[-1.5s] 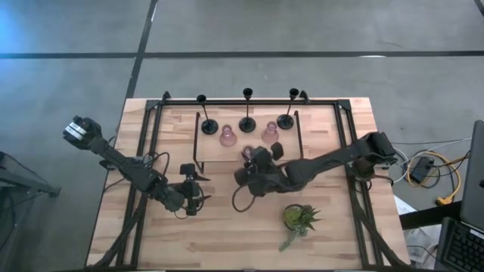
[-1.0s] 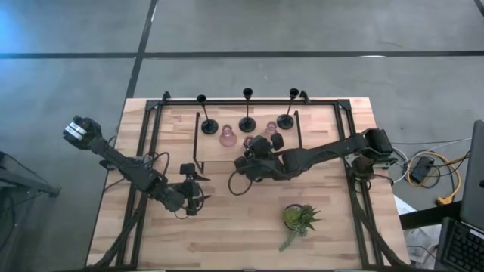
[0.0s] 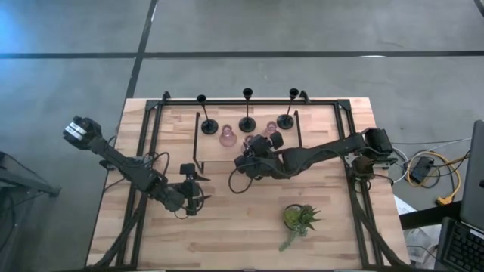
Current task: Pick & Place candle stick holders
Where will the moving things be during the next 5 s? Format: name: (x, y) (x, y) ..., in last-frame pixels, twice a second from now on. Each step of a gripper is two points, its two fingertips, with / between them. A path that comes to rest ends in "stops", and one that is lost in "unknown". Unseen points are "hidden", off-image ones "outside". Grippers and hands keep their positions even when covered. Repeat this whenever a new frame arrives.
robot's right gripper: (244, 142)/(250, 138) (242, 142)/(252, 135) (240, 142)/(253, 133) (237, 136)/(250, 126) (242, 153)/(249, 141) (280, 196)/(280, 196) (301, 194)/(301, 194) (313, 175)/(313, 175) (315, 165)/(315, 165) (309, 165)/(309, 165) (307, 166)/(307, 166)

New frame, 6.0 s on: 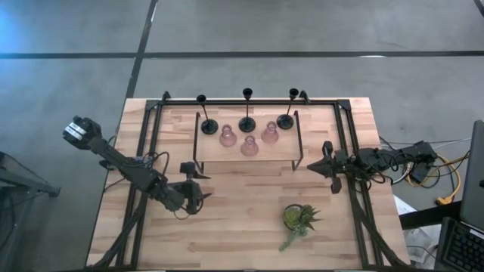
robot's left gripper: (211, 179)/(211, 193) (209, 187)/(207, 202) (194, 169)/(192, 185) (189, 150)/(190, 165) (190, 155)/(191, 169) stops

